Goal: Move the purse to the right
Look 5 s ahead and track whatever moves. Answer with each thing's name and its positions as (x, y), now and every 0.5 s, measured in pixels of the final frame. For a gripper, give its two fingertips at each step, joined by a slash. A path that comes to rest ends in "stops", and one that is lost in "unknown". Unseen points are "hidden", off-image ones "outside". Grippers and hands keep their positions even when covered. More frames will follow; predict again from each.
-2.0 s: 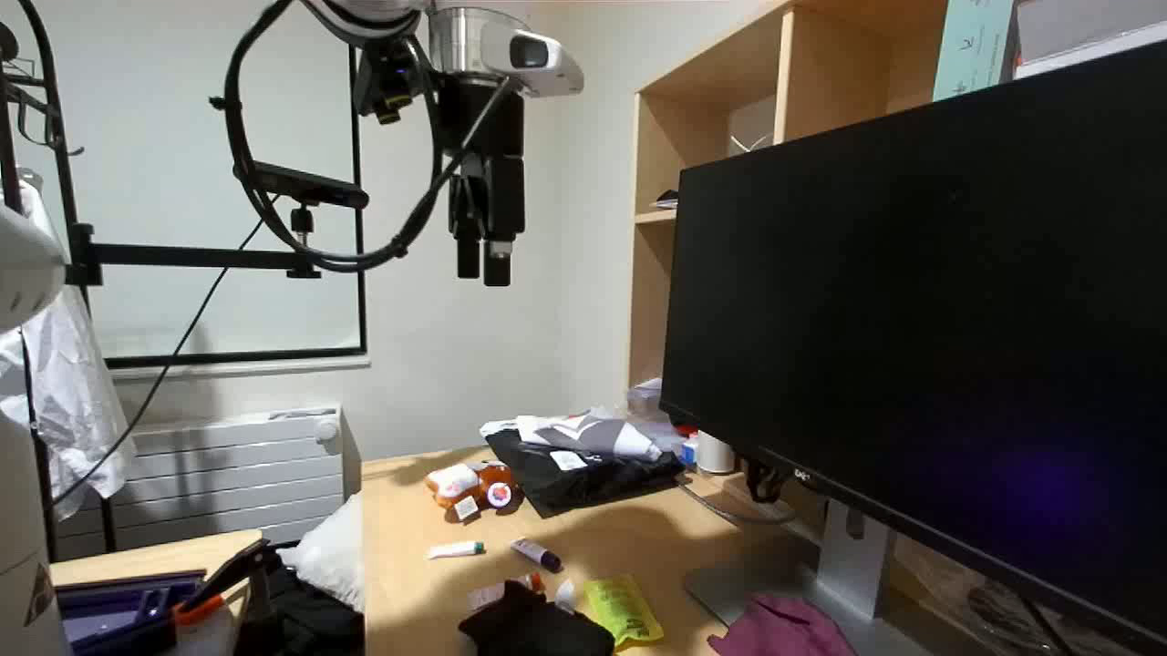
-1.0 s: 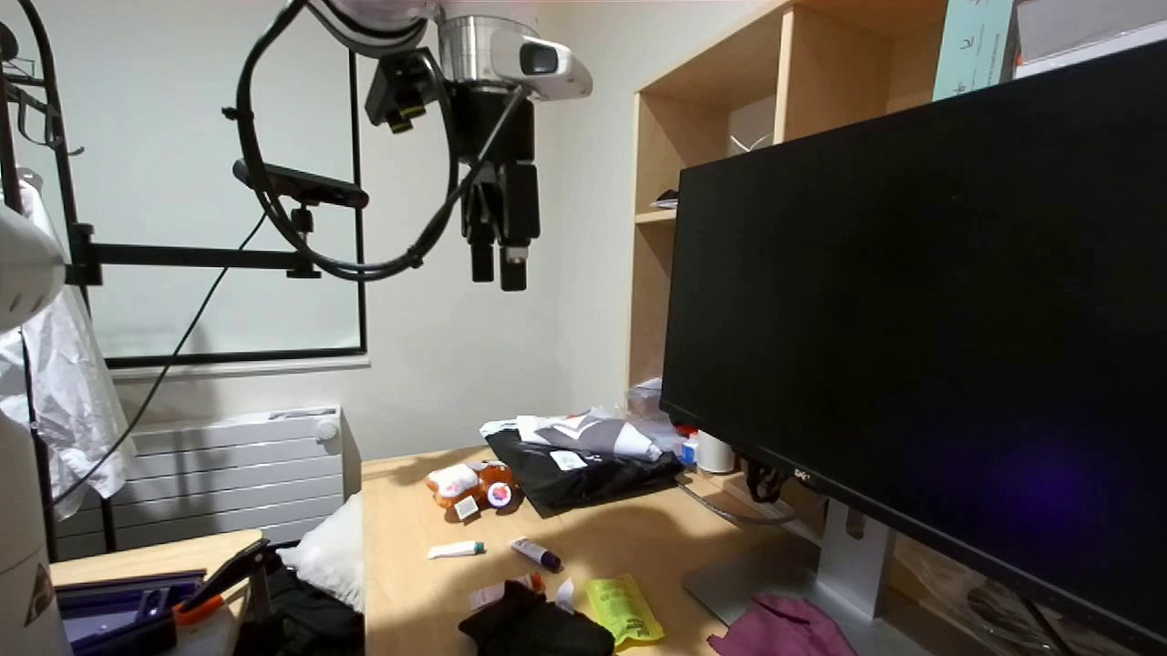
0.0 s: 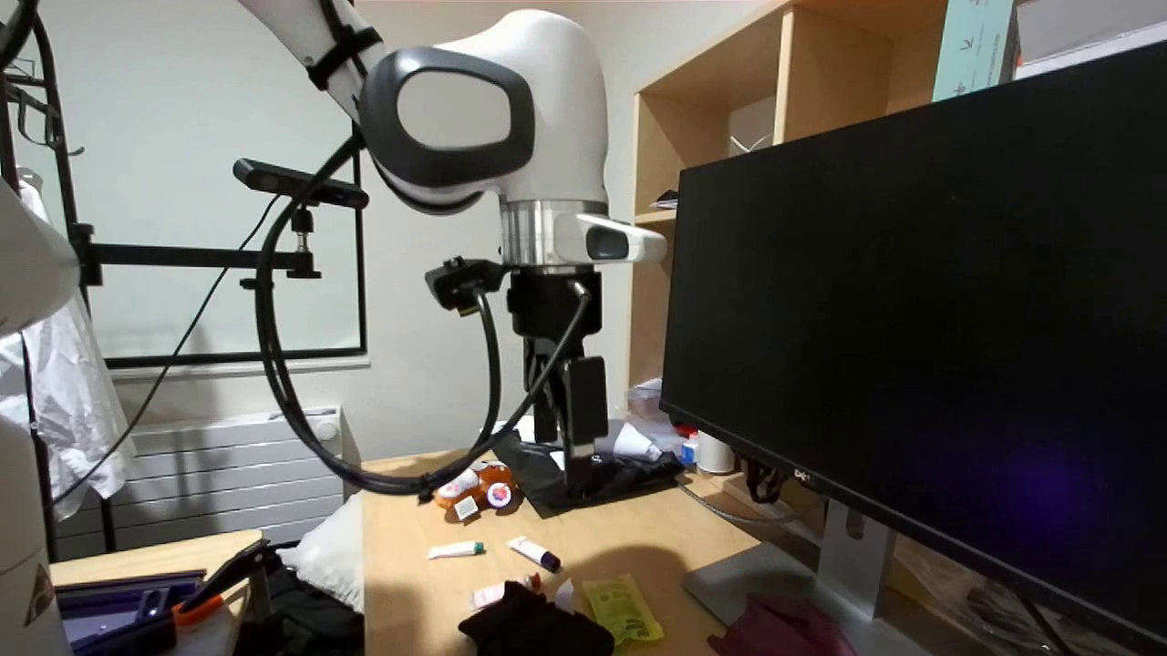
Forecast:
gripper: (576, 479)/(547, 442) (577, 487)/(548, 448) (580, 546)/(572, 486) (550, 651)/(579, 565) outside/(523, 609) (481, 648)/(525, 582) (471, 640)/(494, 608) outside/(482, 619) outside/(492, 589) (486, 620)/(535, 552) outside/(558, 617)

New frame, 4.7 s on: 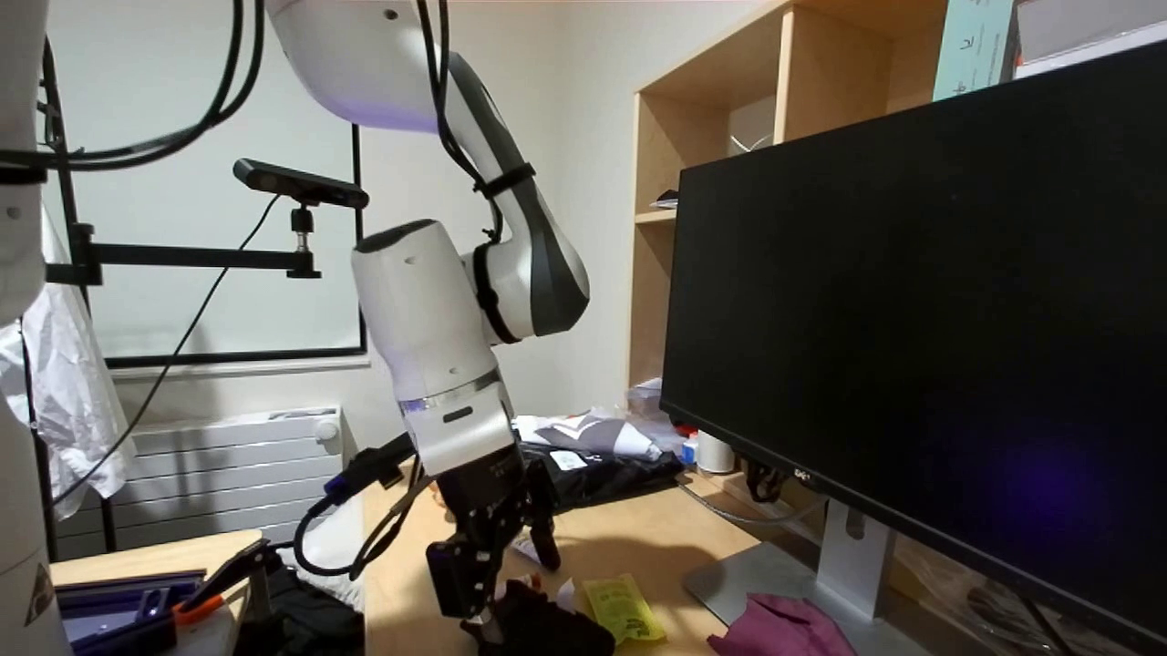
gripper: (500, 633)/(549, 563) outside/(555, 639) outside outside outside outside outside outside outside outside outside

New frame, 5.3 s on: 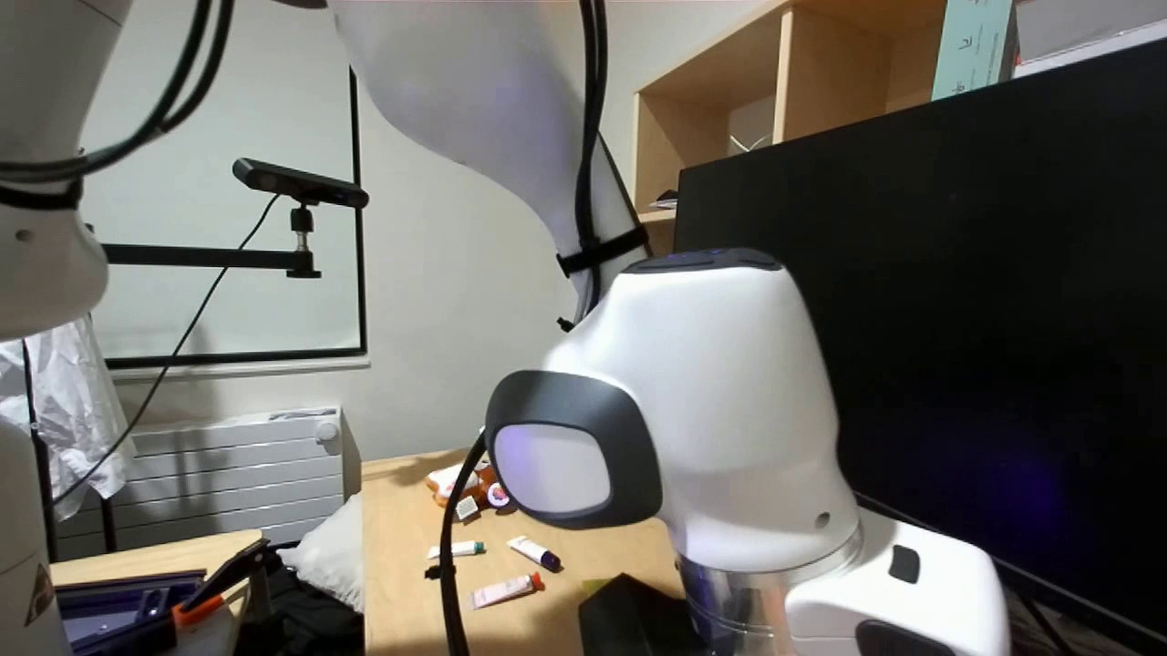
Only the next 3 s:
gripper: outside outside outside outside outside outside/(790, 622) outside/(638, 579)

